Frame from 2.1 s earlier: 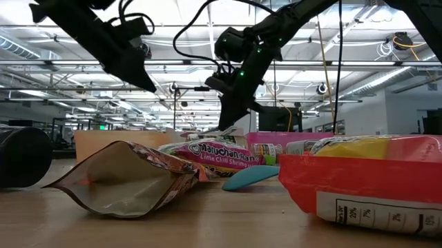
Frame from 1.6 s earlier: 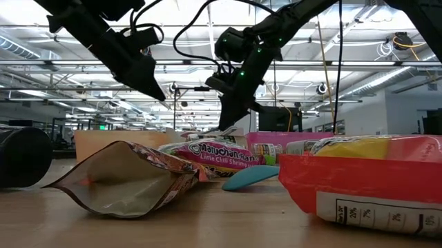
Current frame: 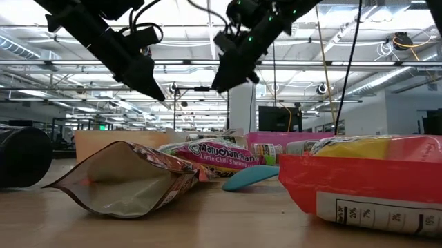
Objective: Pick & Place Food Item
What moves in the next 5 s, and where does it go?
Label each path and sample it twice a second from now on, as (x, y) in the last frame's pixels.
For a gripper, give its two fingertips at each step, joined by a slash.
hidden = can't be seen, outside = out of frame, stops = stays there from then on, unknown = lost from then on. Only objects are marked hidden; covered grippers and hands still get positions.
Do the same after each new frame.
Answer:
robot's left gripper: (160, 96)/(166, 99) (156, 64)/(156, 58) (151, 59)/(149, 45) (107, 65)/(96, 34) outside outside outside outside outside outside outside
robot's right gripper: (215, 89)/(220, 92) (216, 57)/(219, 62) (245, 37)/(244, 43) (246, 47)/(246, 49) (244, 49)/(244, 52) (244, 51)/(245, 54) (246, 63)/(246, 65) stops

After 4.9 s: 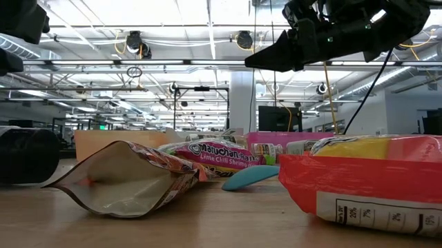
spice bottle with purple label and black cap: (16, 155) (18, 155) (21, 155) (22, 155) (21, 155) (20, 155) (20, 155) (20, 155) (22, 148) (40, 116) (59, 84)
robot's left gripper: outside outside outside outside outside outside outside outside outside outside (36, 104)/(18, 103)
robot's right gripper: (246, 65)/(246, 67) (246, 65)/(246, 67) (246, 65)/(246, 67) (246, 65)/(246, 67) (246, 65)/(246, 67) (246, 65)/(246, 67) (246, 65)/(246, 67) (246, 65)/(246, 67) (246, 65)/(246, 67) (246, 66)/(246, 68) (244, 56)/(245, 58)

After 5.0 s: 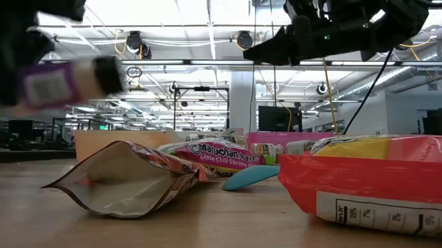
spice bottle with purple label and black cap: (59, 84) (113, 21) (176, 11) (193, 29) (212, 43) (226, 53) (230, 57) (229, 59) (231, 63) (243, 81) (262, 101)
robot's left gripper: (36, 104)/(18, 103) (125, 9)/(128, 2) (172, 45)/(178, 39) (191, 66)/(193, 56) (210, 76)/(213, 67) (226, 89)/(229, 80) (226, 88)/(229, 81) (226, 90)/(229, 82) (227, 87)/(231, 78) (204, 51)/(206, 42) (187, 37)/(185, 25)
robot's right gripper: (244, 56)/(245, 58) (244, 51)/(244, 53) (239, 40)/(237, 46) (228, 17)/(226, 24) (230, 1)/(225, 18) (232, 21)/(226, 43) (235, 26)/(227, 48) (232, 44)/(230, 55) (232, 46)/(231, 57) (245, 72)/(246, 78) (260, 91)/(263, 94)

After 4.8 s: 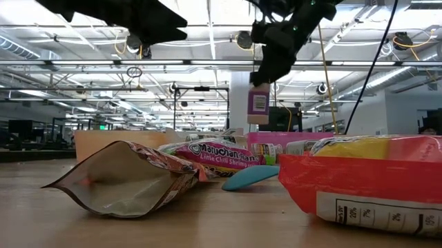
spice bottle with purple label and black cap: (259, 99) (266, 105) (276, 118) (284, 130) (287, 135) (290, 138) (292, 140) stops
robot's left gripper: (188, 37)/(188, 25) (186, 34)/(183, 19) (182, 12)/outside (178, 7)/outside (178, 7)/outside (178, 7)/outside (178, 7)/outside (186, 16)/outside (191, 16)/outside (191, 16)/outside (192, 9)/outside
robot's right gripper: (257, 88)/(260, 91) (265, 96)/(268, 98) (273, 111)/(277, 112) (285, 124)/(290, 125) (285, 127)/(291, 128) (286, 129)/(292, 131) (288, 131)/(294, 132) (291, 132)/(297, 133) (290, 132)/(297, 133) (289, 132)/(297, 133) (288, 121)/(296, 121)

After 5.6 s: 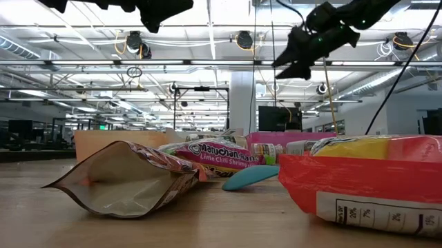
robot's left gripper: (194, 3)/outside (194, 3)/outside (193, 18)/outside (193, 18)/outside (193, 17)/outside (194, 15)/outside (194, 16)/outside (186, 53)/(187, 40) (155, 94)/(151, 74) (126, 124)/(127, 108) (129, 161)/(127, 156)
robot's right gripper: (273, 66)/(277, 77) (259, 46)/(251, 61) (274, 19)/(259, 32) (272, 21)/(259, 33) (277, 18)/(261, 33) (277, 38)/(264, 46) (301, 34)/(281, 48) (301, 47)/(284, 58) (301, 45)/(284, 58) (298, 43)/(281, 52) (289, 53)/(276, 61)

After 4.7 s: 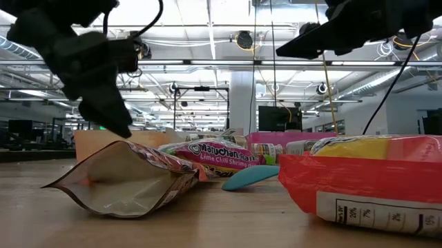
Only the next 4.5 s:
metal spoon: hidden hidden hidden hidden hidden hidden hidden (159, 48) (161, 37) (167, 36)
robot's left gripper: (130, 138)/(130, 125) (128, 163)/(128, 162) (121, 168)/(121, 169) (119, 169)/(119, 170) (101, 164)/(100, 167) (100, 128)/(101, 126) (125, 90)/(123, 82) (134, 66)/(127, 47) (135, 58)/(127, 37) (142, 60)/(133, 39)
robot's right gripper: (292, 48)/(278, 56) (290, 55)/(277, 62) (290, 57)/(278, 64) (290, 57)/(278, 64) (290, 56)/(278, 64) (290, 55)/(277, 63) (277, 56)/(262, 49) (247, 34)/(238, 20) (232, 28)/(226, 15) (230, 31)/(225, 22)

